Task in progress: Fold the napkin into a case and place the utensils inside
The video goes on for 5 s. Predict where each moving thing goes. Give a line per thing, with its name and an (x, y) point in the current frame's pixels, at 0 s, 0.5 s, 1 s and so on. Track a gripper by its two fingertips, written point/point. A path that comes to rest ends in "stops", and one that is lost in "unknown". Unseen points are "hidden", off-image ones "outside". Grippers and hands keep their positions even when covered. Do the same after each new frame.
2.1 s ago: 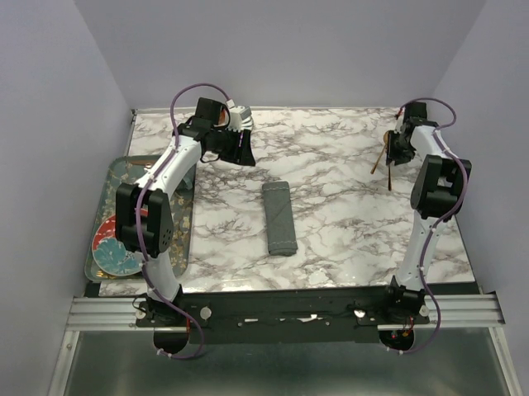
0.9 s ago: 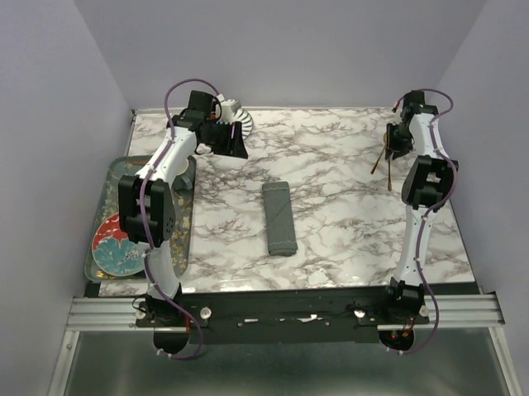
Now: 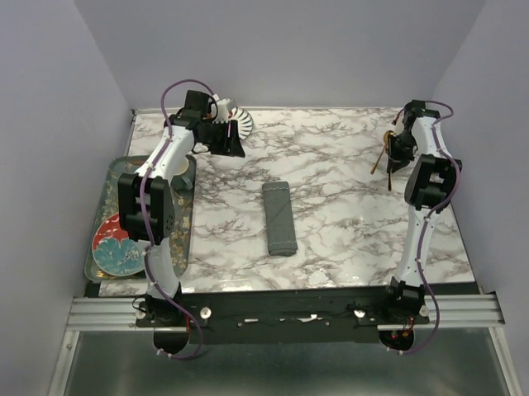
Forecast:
copper fork: (389, 165) (384, 178) (369, 194) (355, 210) (353, 210) (337, 196) (300, 171) (274, 170) (274, 180) (273, 190) (273, 199)
robot's left gripper: (234, 154)/(243, 154) (231, 161)/(241, 161) (231, 165)/(240, 166) (230, 171)/(240, 171) (229, 172)/(239, 173) (229, 176)/(238, 177) (236, 177)/(245, 177) (234, 181)/(243, 180) (231, 184)/(239, 183) stops
robot's right gripper: (388, 172)/(391, 173) (384, 187)/(384, 187) (359, 215)/(359, 215) (353, 210)/(358, 211) (352, 203)/(355, 203) (345, 194)/(345, 194) (291, 165)/(291, 165) (270, 162)/(270, 162) (268, 175)/(268, 175) (269, 182)/(269, 182) (273, 194)/(273, 194)

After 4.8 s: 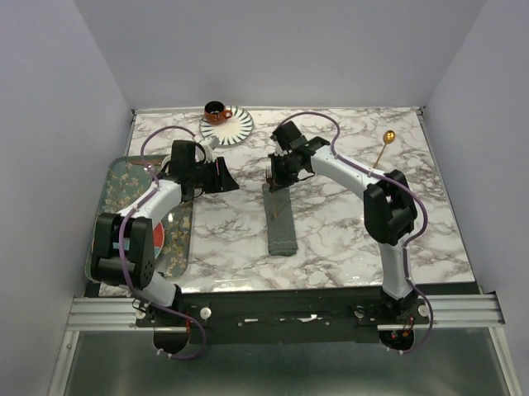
copper fork: (273, 196) (274, 204) (274, 212) (274, 217) stops
robot's right gripper: (271, 190)/(271, 190) (274, 198)/(274, 198) (273, 206)/(273, 206) (272, 209)/(272, 209) (270, 209)/(277, 210) (332, 149)/(348, 153) (378, 143)/(400, 150) (384, 157)/(396, 158) (382, 155)/(395, 156) (377, 157)/(386, 157) (374, 157)/(381, 155)

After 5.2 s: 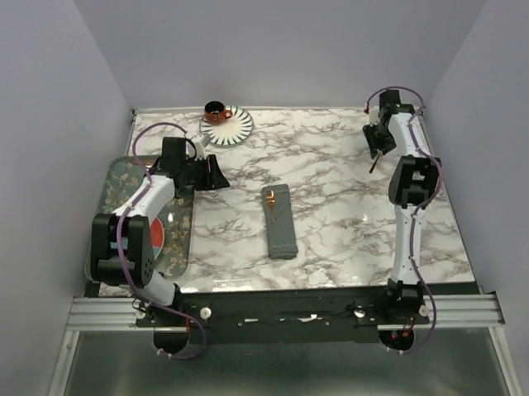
gold spoon: (380, 151) (378, 153) (370, 161) hidden (365, 173) (365, 173) (366, 173) (367, 172) (338, 168) (292, 166) (275, 175)
robot's right gripper: (373, 158)/(383, 155) (371, 161)/(377, 160) (367, 178)/(367, 178) (341, 228)/(345, 227) (355, 159)/(364, 159) (363, 166)/(371, 167) (364, 168)/(370, 169) (367, 169)/(367, 169) (347, 153)/(347, 153) (284, 165)/(284, 165) (274, 167)/(274, 167)

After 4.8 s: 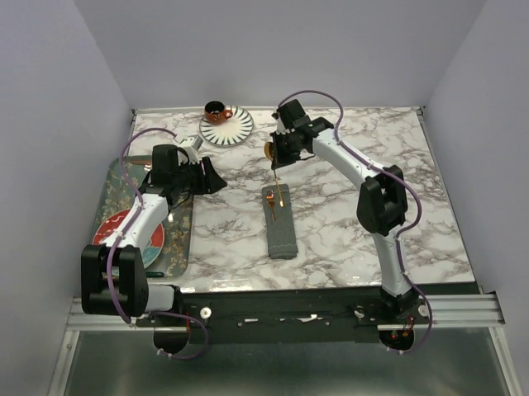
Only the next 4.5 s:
gold spoon: (274, 172) (275, 181) (276, 185) (279, 192) (281, 200) (282, 209) (282, 215) stops
robot's left gripper: (215, 183)/(226, 183) (215, 184)/(225, 184) (215, 187)/(225, 187) (215, 187)/(225, 187) (215, 186)/(225, 186) (215, 186)/(226, 186) (215, 188)/(226, 188) (216, 189)/(227, 188) (217, 176)/(228, 178) (227, 164)/(246, 179)
robot's right gripper: (274, 167)/(274, 167) (274, 178)/(274, 178) (275, 181)/(275, 181) (278, 189)/(278, 189) (281, 197)/(281, 197) (283, 205)/(283, 205) (282, 210)/(282, 210) (280, 211)/(286, 212) (281, 181)/(290, 181) (333, 164)/(360, 159)

